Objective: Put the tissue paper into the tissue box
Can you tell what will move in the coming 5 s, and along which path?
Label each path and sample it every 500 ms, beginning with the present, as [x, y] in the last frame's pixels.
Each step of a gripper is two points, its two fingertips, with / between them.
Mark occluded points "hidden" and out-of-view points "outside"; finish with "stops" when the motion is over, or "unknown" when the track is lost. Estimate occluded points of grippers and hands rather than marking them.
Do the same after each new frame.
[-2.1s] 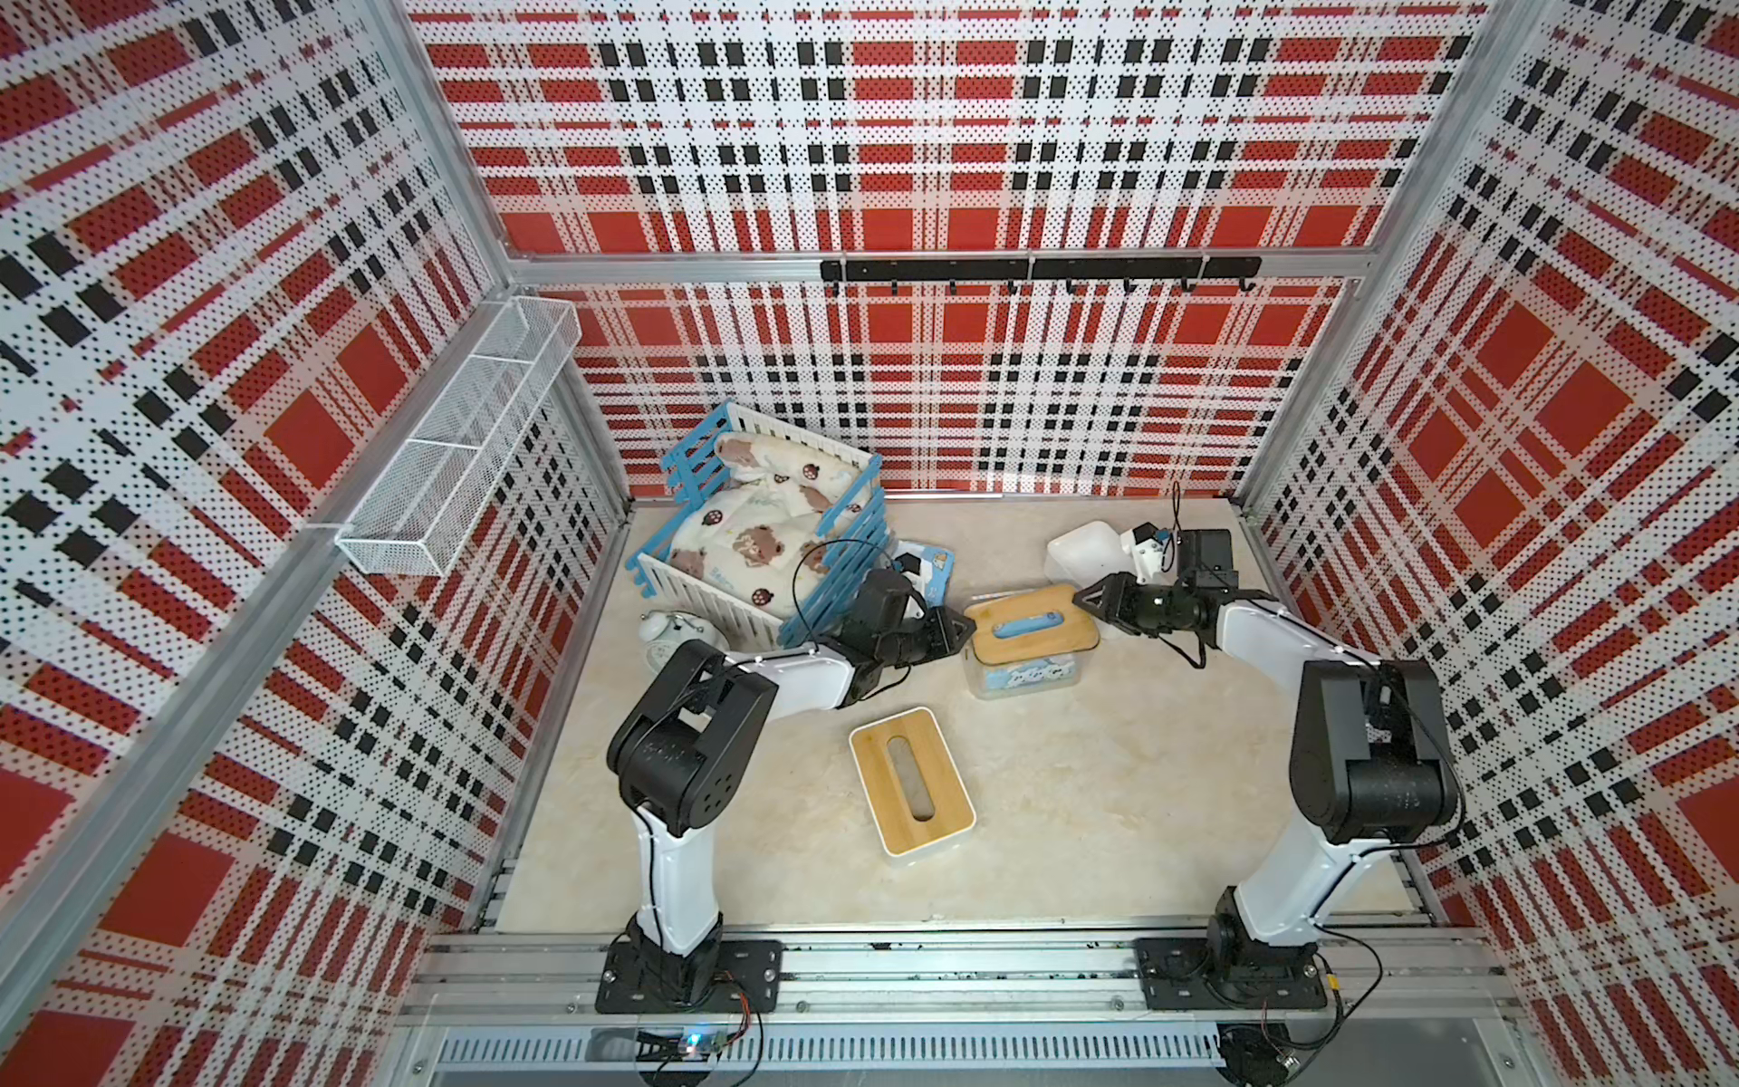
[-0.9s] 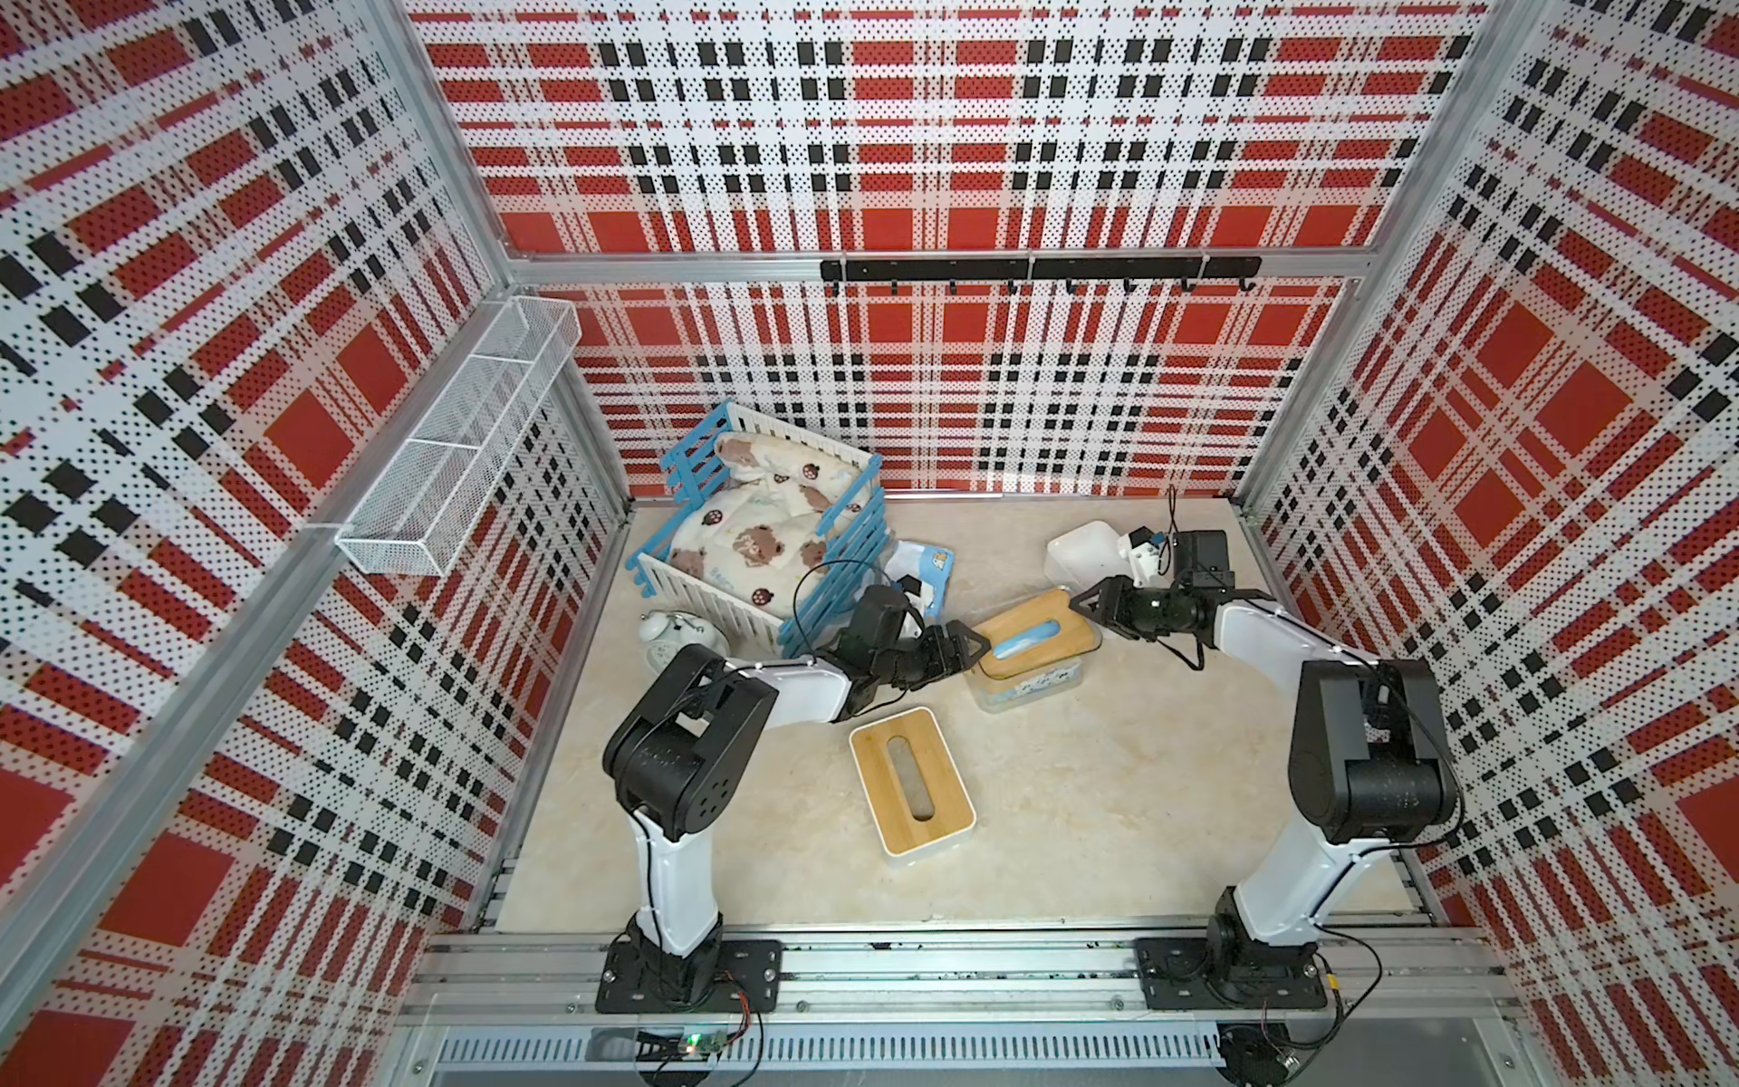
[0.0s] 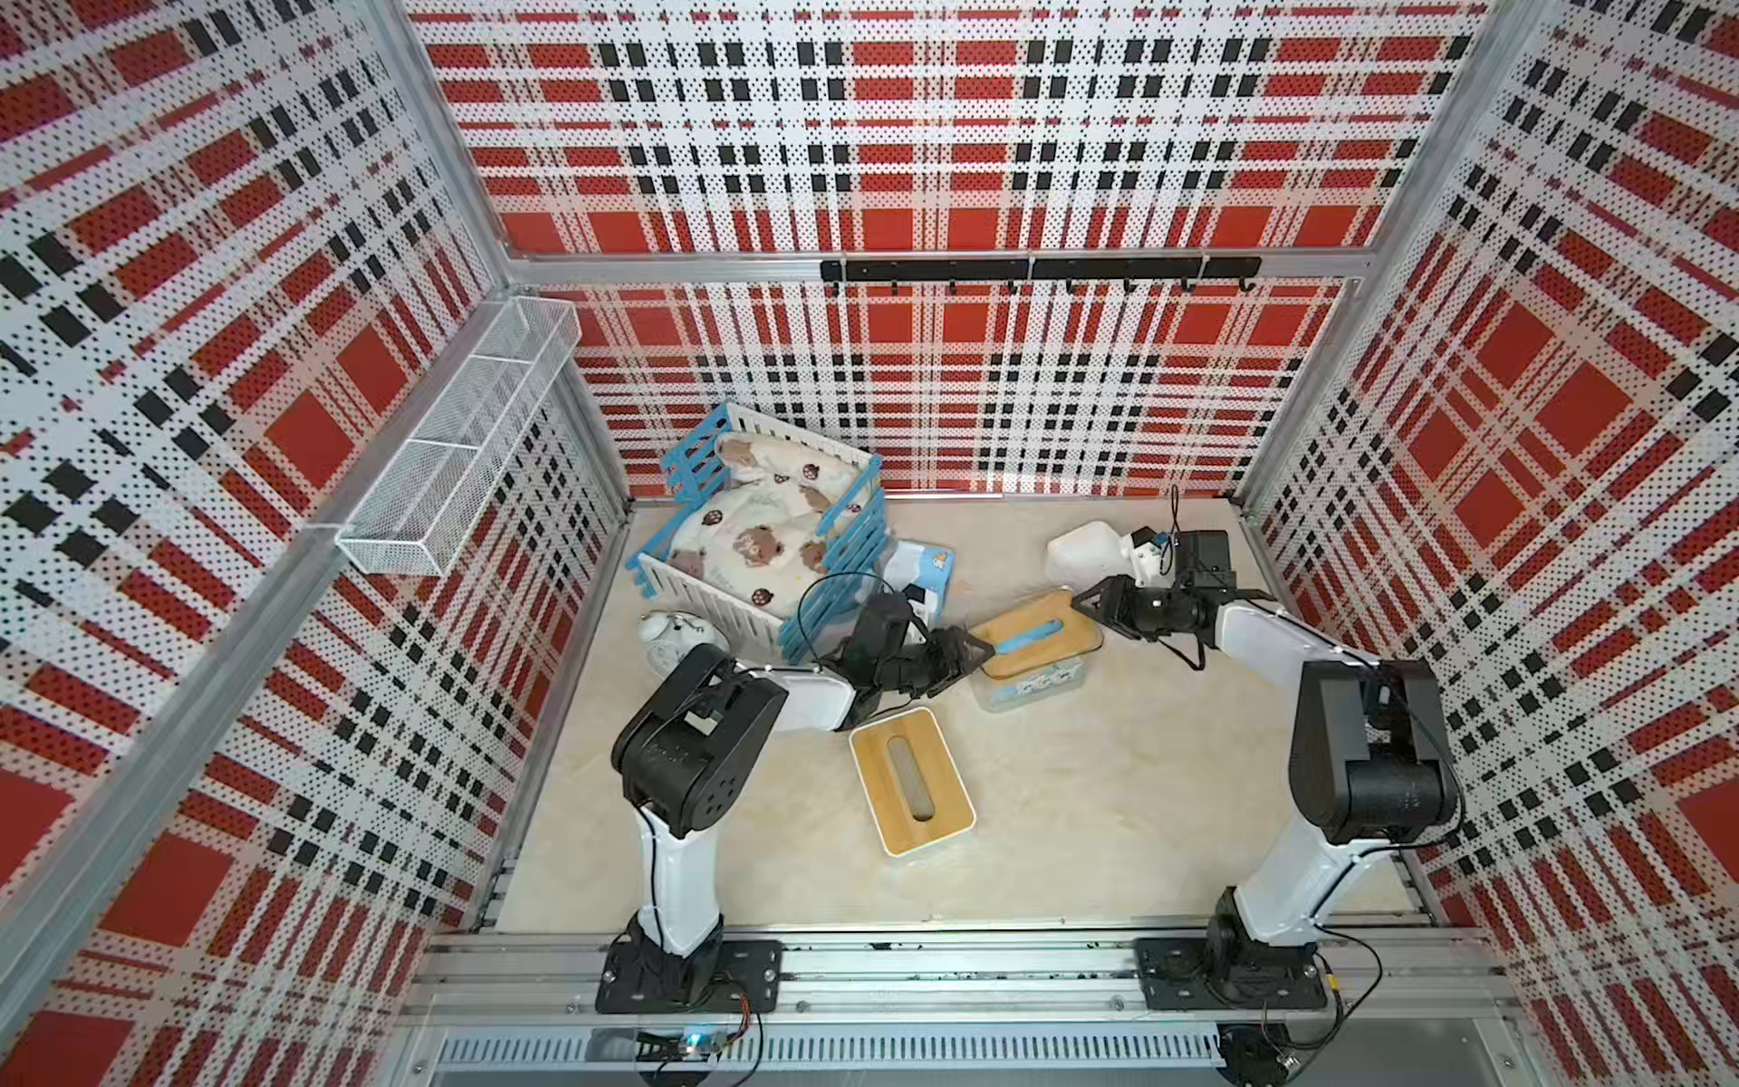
robot's left gripper: [972, 668]/[994, 653] [972, 655]/[986, 645] [974, 648]/[983, 641] [975, 645]/[982, 640] [976, 644]/[982, 640] [976, 644]/[983, 640] [977, 638]/[984, 635] [960, 645]/[983, 634] [939, 652]/[978, 641] [956, 614]/[1005, 623] [995, 606]/[1032, 631]
robot's right gripper: [1072, 604]/[1086, 612] [1073, 604]/[1088, 612] [1076, 607]/[1092, 615] [1082, 604]/[1101, 614] [1084, 613]/[1106, 623] [1085, 616]/[1100, 624] [1084, 620]/[1101, 628] [1082, 624]/[1104, 634] [1095, 623]/[1123, 633] [1094, 644]/[1121, 652] [1096, 647]/[1120, 652]

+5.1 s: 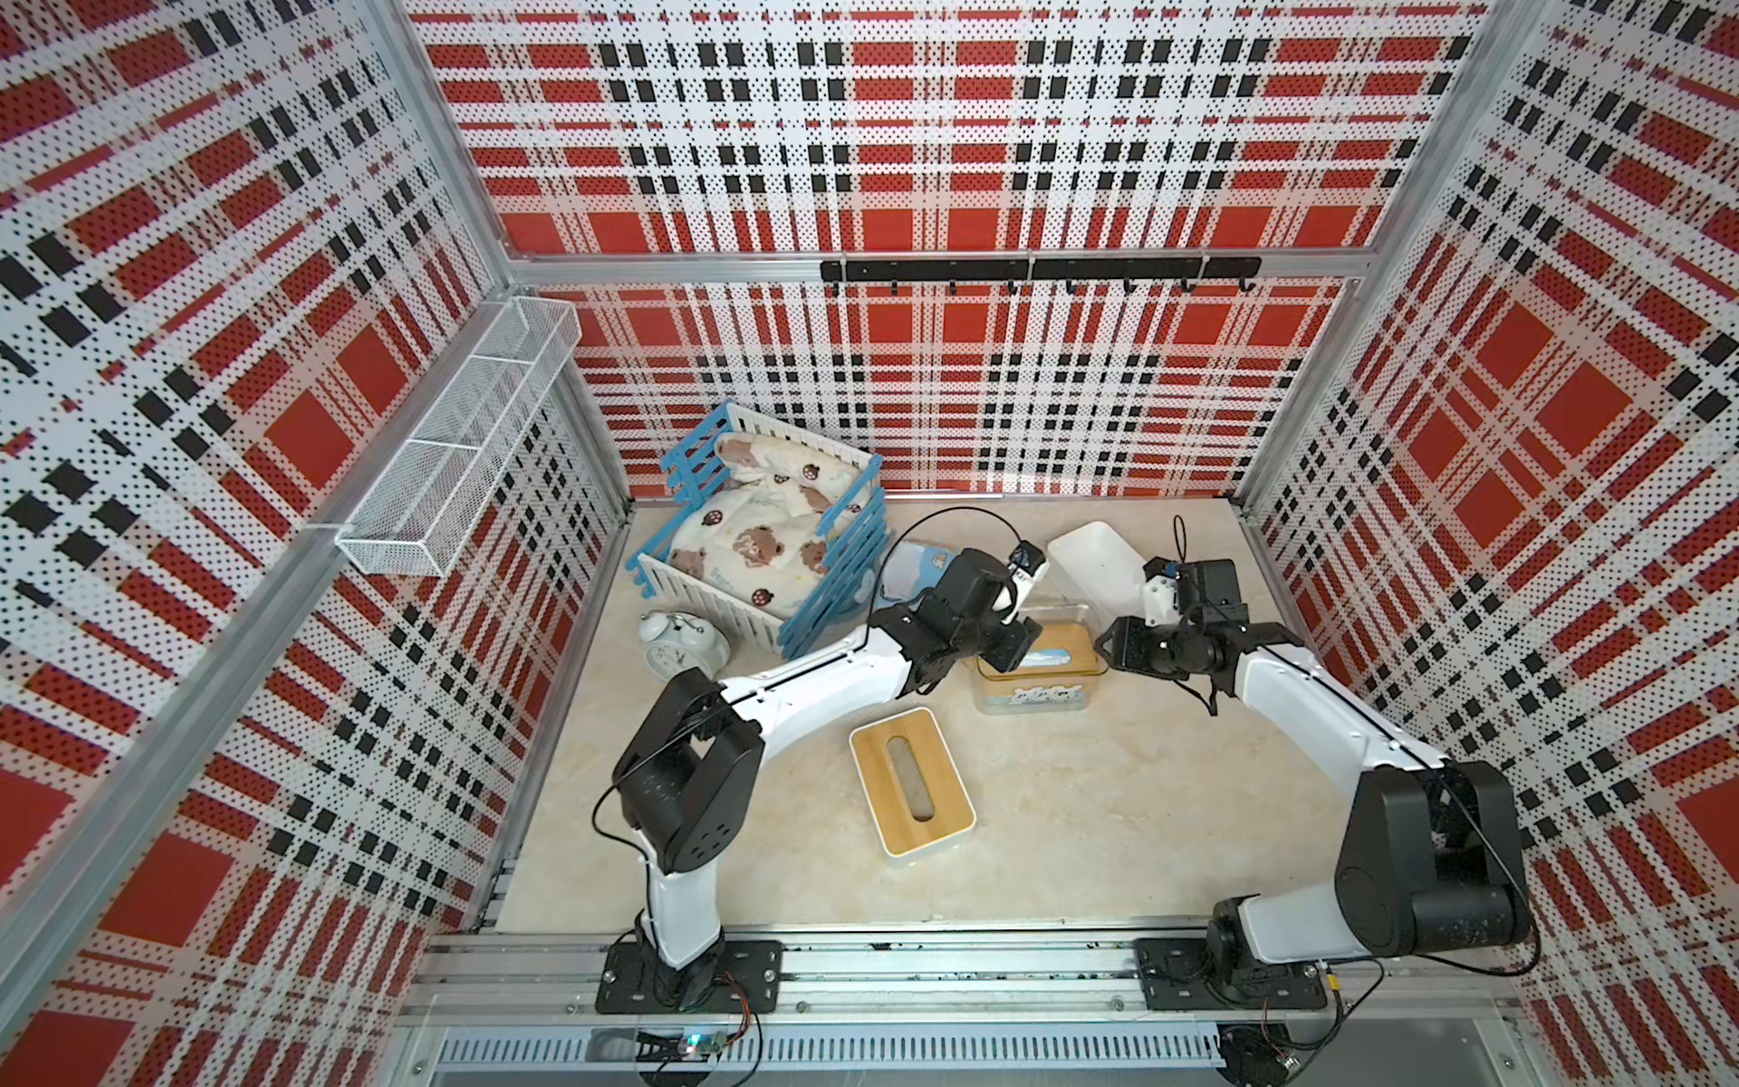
robot's left gripper: [1006, 607]/[1038, 631] [1024, 638]/[1039, 655] [1025, 645]/[1037, 660] [1029, 646]/[1040, 659] [1032, 652]/[1040, 663] [1032, 654]/[1038, 662] [1034, 654]/[1034, 655] [1037, 649]/[1038, 650] [1039, 646]/[1039, 647] [1026, 622]/[1027, 623] [1024, 623]/[1042, 640]

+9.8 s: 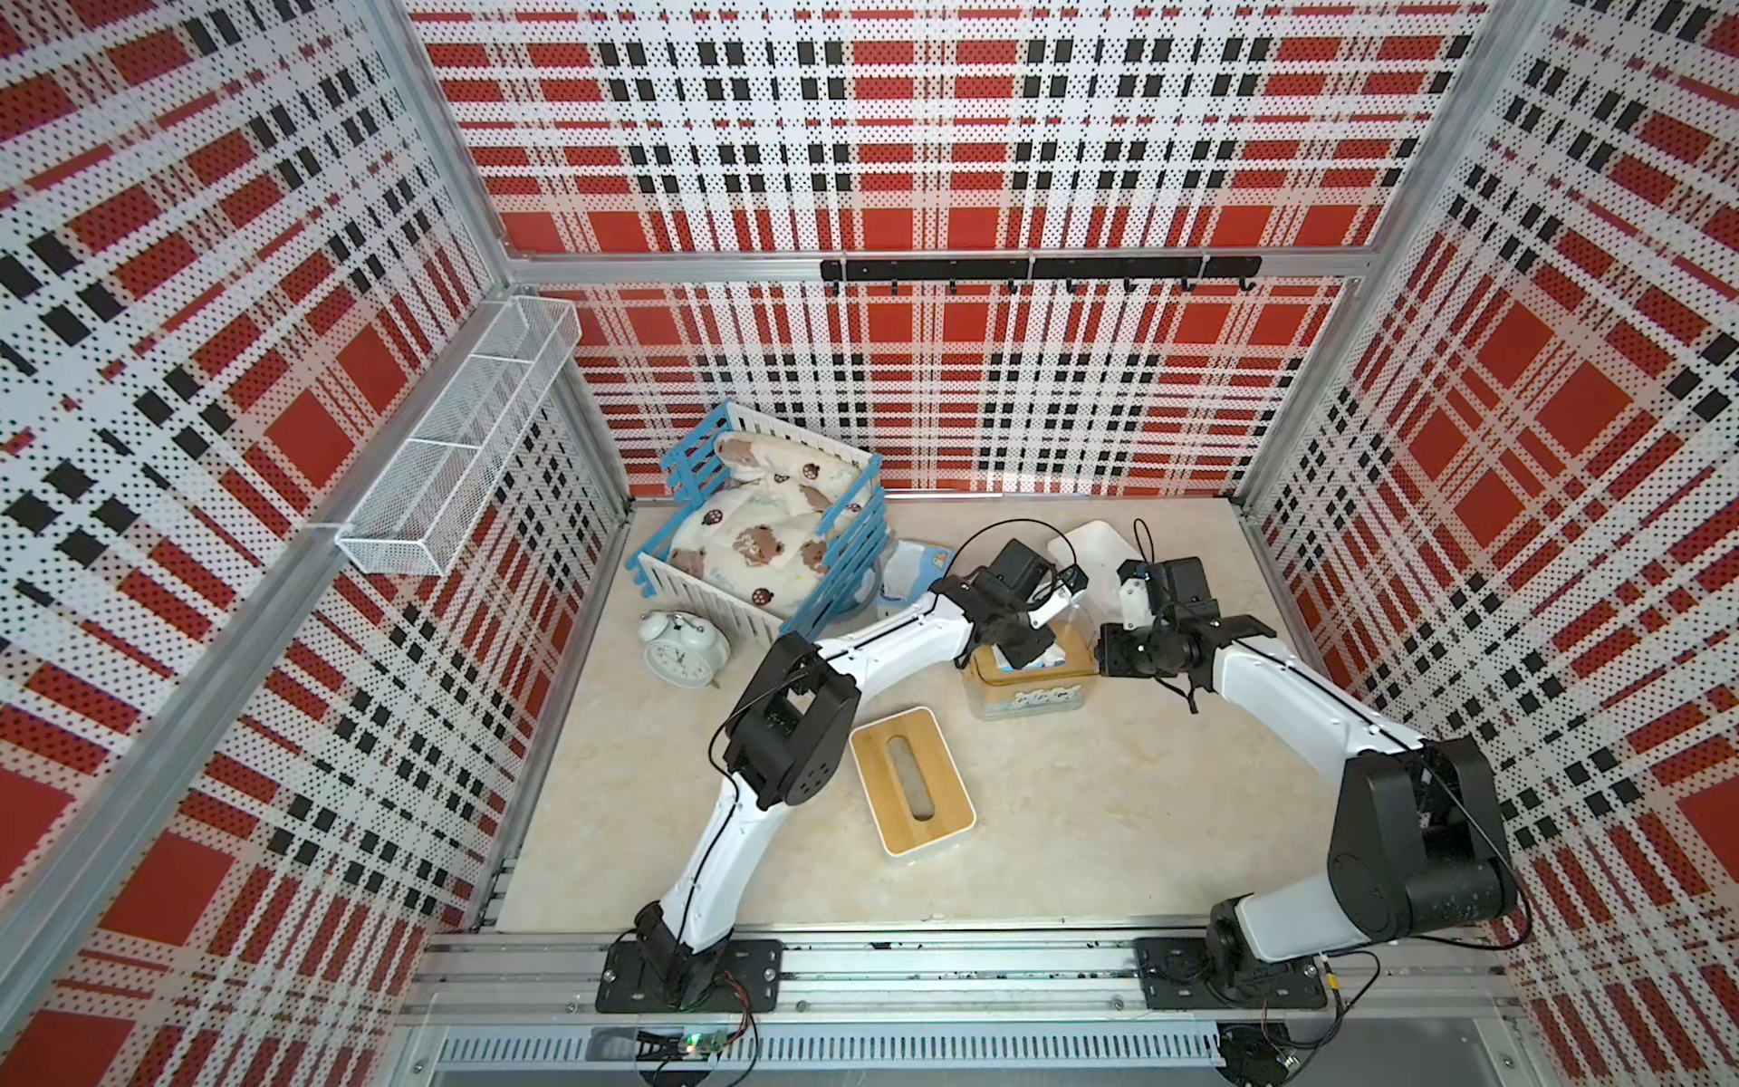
clear plastic tissue box: [1030, 658] [1033, 655] [1033, 657] [1033, 658] [1033, 657] [1032, 656] [1030, 660] [1030, 658] [1030, 638] [1016, 603] [995, 587]
slotted wooden lid: [1033, 655] [1035, 652] [1035, 654] [1035, 654] [1035, 652] [1033, 651] [1033, 656] [1033, 653] [1030, 628] [1016, 592] [995, 576]
printed pack of white tissues: [1030, 671] [1033, 669] [1033, 670] [1033, 670] [1033, 668] [1033, 666] [1033, 666] [1030, 664] [1030, 641] [1016, 603] [995, 587]
robot's left gripper: [1028, 622]/[1043, 641] [1029, 617]/[1050, 636] [1025, 613]/[1046, 643] [1008, 629]/[1020, 664] [1018, 619]/[1031, 650] [1026, 609]/[1042, 634] [1023, 604]/[1041, 629] [1023, 595]/[1043, 619] [969, 547]/[996, 563] [906, 554]/[938, 560] [884, 563]/[926, 567]
robot's right gripper: [1097, 654]/[1103, 654] [1098, 653]/[1104, 654] [1097, 654]/[1103, 654] [1097, 654]/[1103, 654] [1097, 654]/[1103, 654] [1097, 653]/[1103, 653] [1097, 653]/[1103, 653] [1096, 653]/[1102, 654] [1095, 633]/[1101, 634] [1077, 598]/[1083, 599] [1055, 581]/[1061, 583]

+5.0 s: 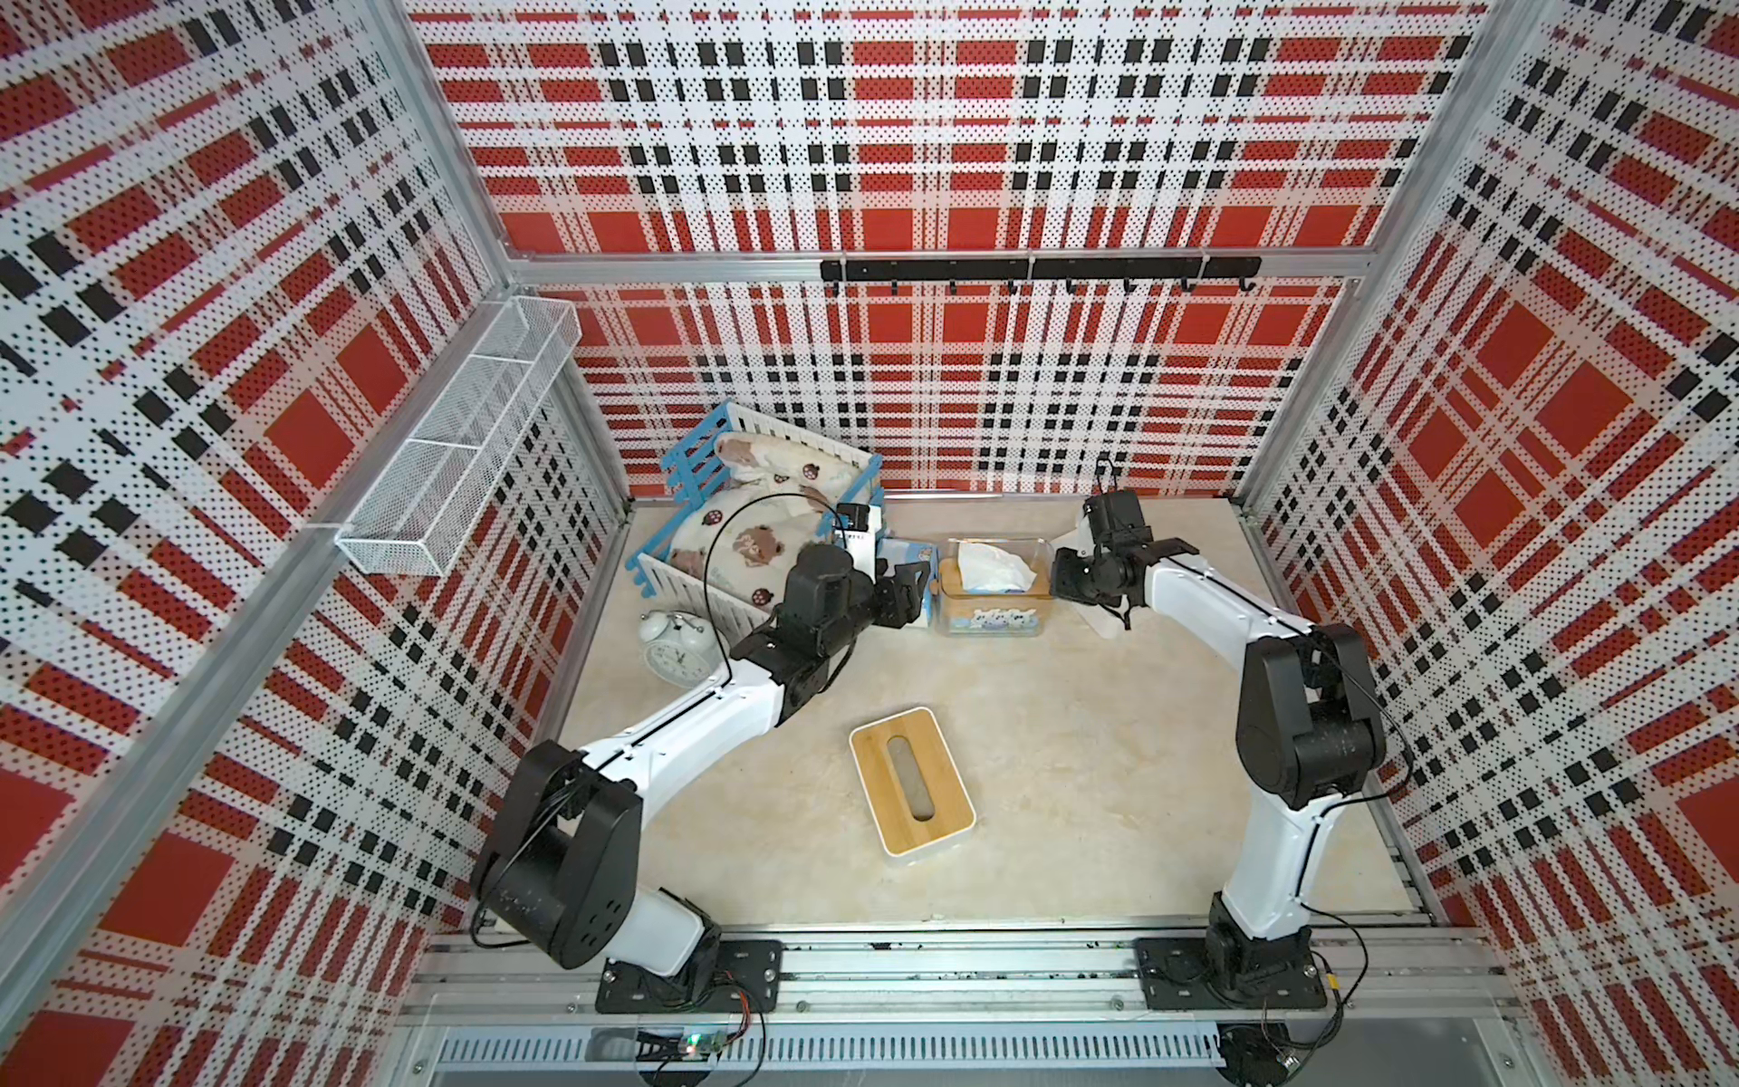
white plastic box: [1100, 576] [1100, 576] [1100, 576] [1100, 576] [1100, 576] [1103, 583] [1130, 619] [1103, 658] [1049, 685] [1049, 673] [1044, 667]
robot's left gripper: [885, 563]/[926, 567] [867, 579]/[915, 581] [868, 580]/[918, 582] [878, 584]/[928, 589] [883, 594]/[932, 599] [886, 595]/[934, 601] [882, 593]/[932, 598] [828, 576]/[885, 568] [811, 590]/[865, 574] [831, 597]/[885, 585] [839, 589]/[891, 585]
robot's right gripper: [1055, 581]/[1061, 583] [1056, 561]/[1079, 566] [1139, 582]/[1173, 595] [1124, 583]/[1174, 604] [1124, 593]/[1170, 613] [1146, 602]/[1161, 609] [1200, 642]/[1204, 644] [1194, 634]/[1198, 636] [1100, 687]/[1105, 687] [1107, 663]/[1112, 664] [1098, 664]/[1102, 665]

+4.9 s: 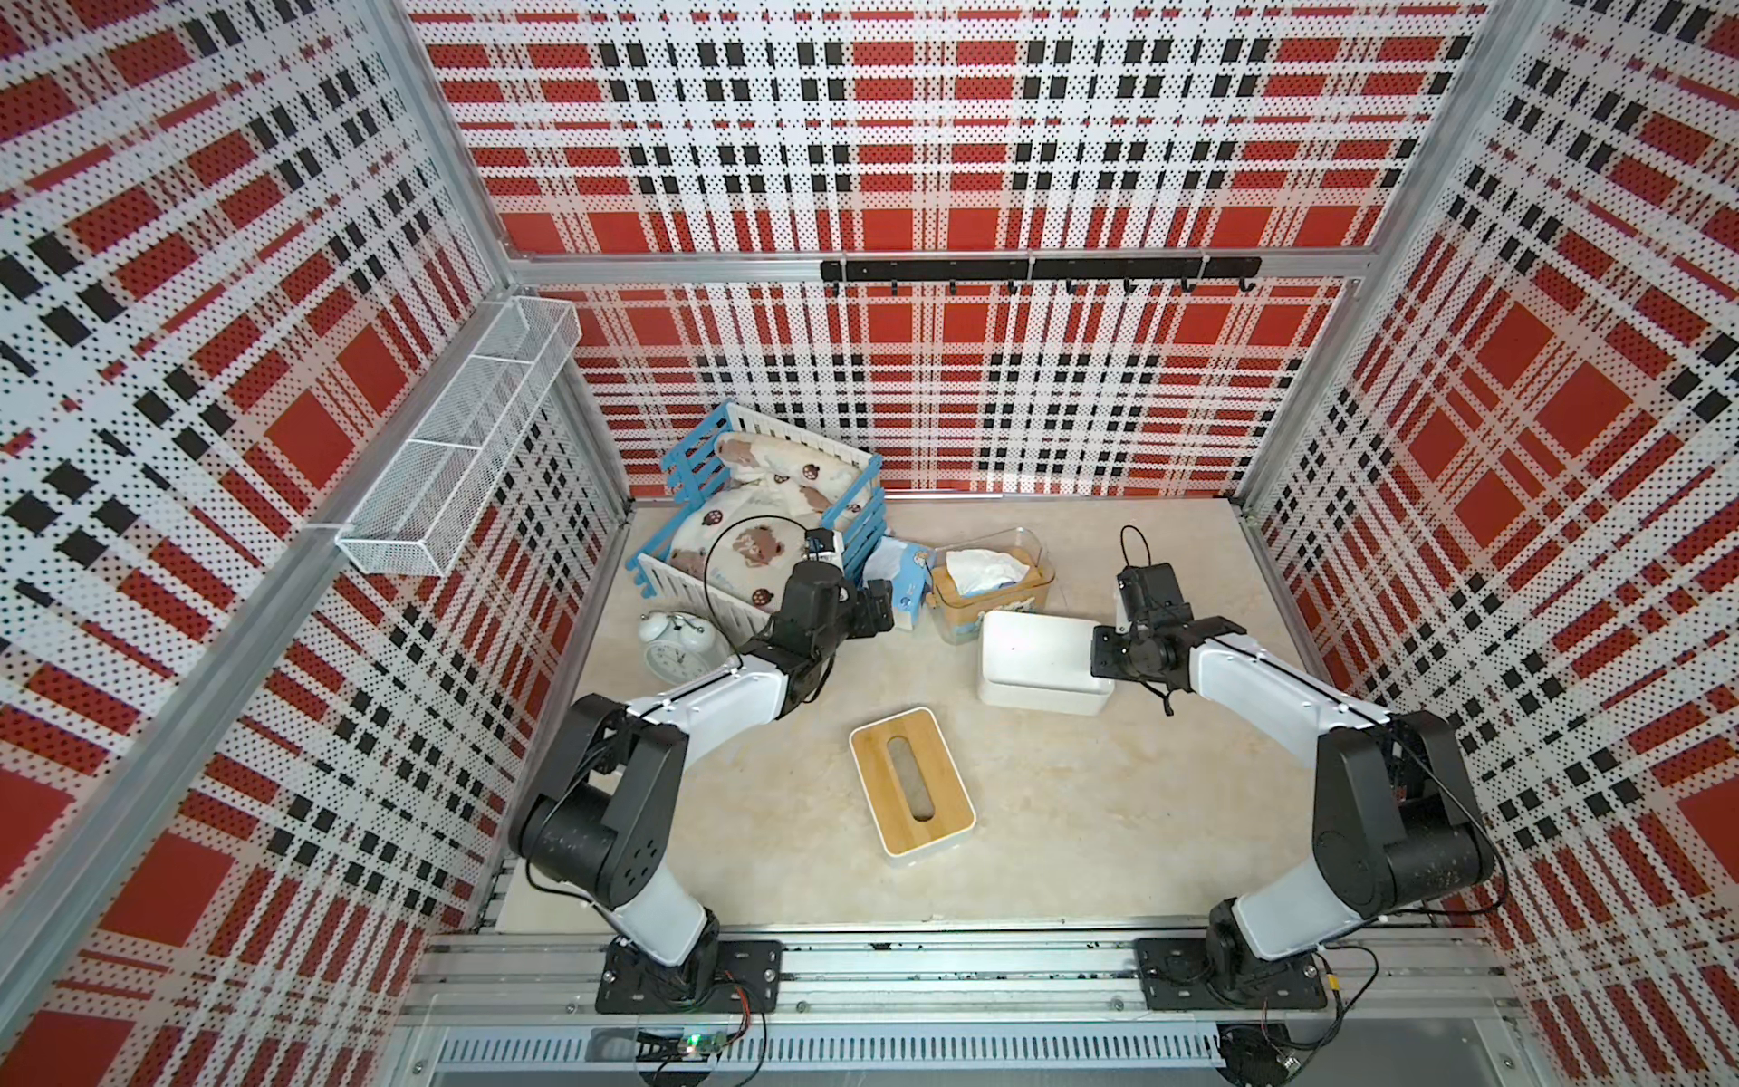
blue tissue pack: [894, 582] [896, 583] [901, 585] [905, 587] [906, 587] [905, 587] [897, 587] [903, 580] [969, 582] [1020, 630] [1035, 669]
robot's left gripper: [836, 592]/[889, 587] [856, 586]/[901, 591] [889, 575]/[926, 589] [902, 570]/[936, 584] [897, 576]/[926, 589] [911, 588]/[918, 591] [897, 613]/[900, 614] [900, 601]/[903, 602] [979, 612]/[980, 615] [1021, 663]/[1021, 667] [1033, 680]/[1033, 684]
robot's right gripper: [1103, 656]/[1108, 657] [1076, 671]/[1088, 671] [1066, 658]/[1094, 659] [1066, 657]/[1095, 657] [1063, 657]/[1092, 658] [1064, 661]/[1092, 662] [1071, 635]/[1098, 635] [1075, 615]/[1101, 616] [1128, 580]/[1156, 586] [1143, 568]/[1207, 584] [1133, 570]/[1198, 587]

